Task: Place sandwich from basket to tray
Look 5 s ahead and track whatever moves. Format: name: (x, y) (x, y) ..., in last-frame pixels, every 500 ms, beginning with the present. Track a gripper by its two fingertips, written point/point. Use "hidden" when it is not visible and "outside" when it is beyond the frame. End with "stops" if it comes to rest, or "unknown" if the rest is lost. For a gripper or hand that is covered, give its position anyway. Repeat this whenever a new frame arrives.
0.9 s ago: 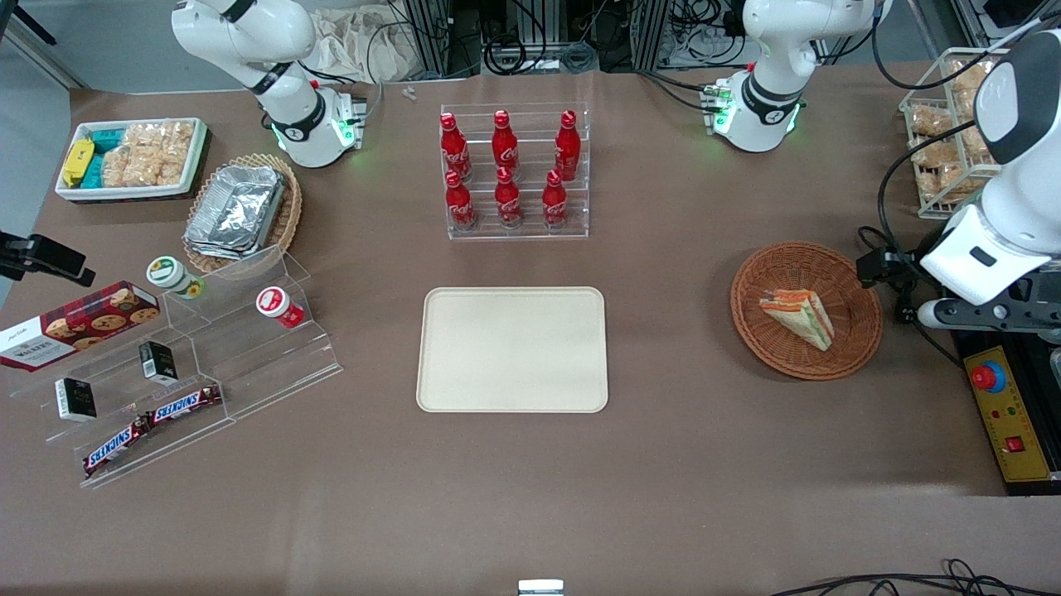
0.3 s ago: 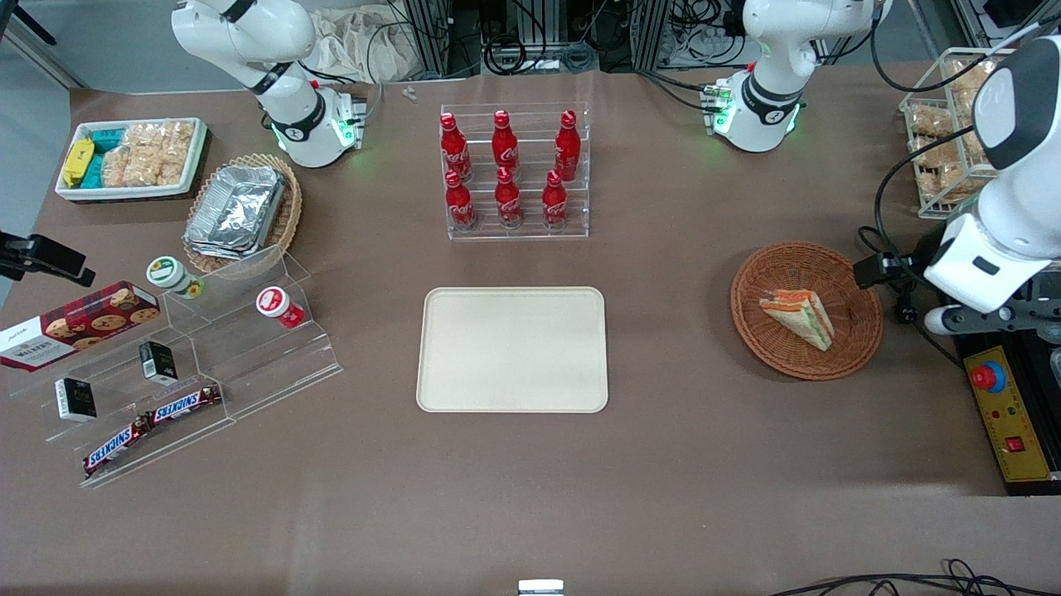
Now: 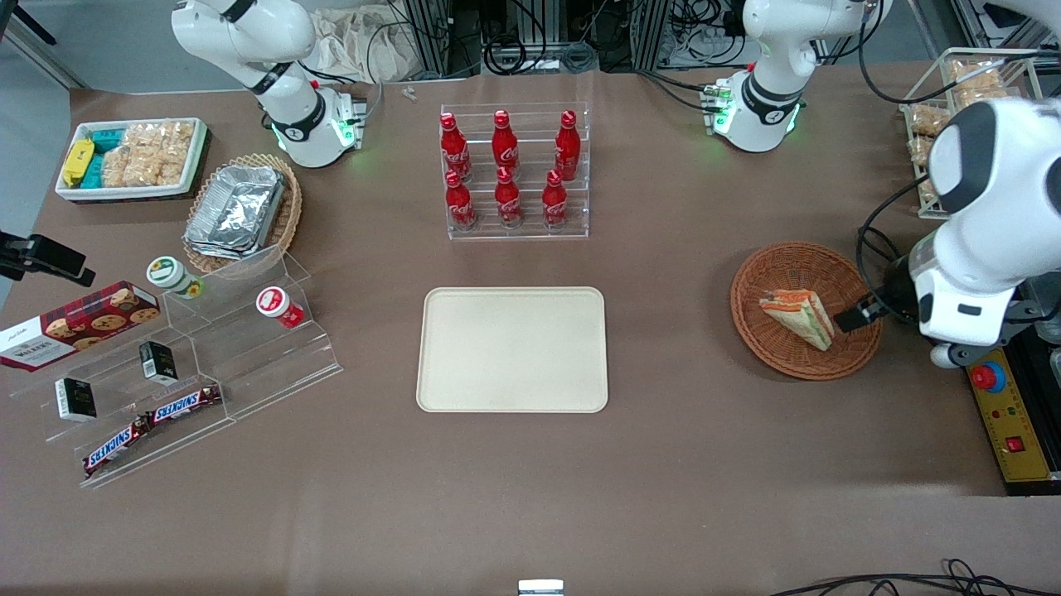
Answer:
wrapped triangular sandwich: (801, 315) (801, 315) (801, 315) (801, 315) (801, 314) (809, 311) (770, 310) (658, 334) (588, 354) stops
gripper: (848, 332)/(895, 302) (834, 349)/(848, 306) (827, 337)/(834, 293) (816, 329)/(823, 285) (806, 327)/(813, 289) (815, 320)/(819, 304) (787, 309)/(792, 299) (634, 306)/(644, 301) (580, 339)/(589, 337) stops

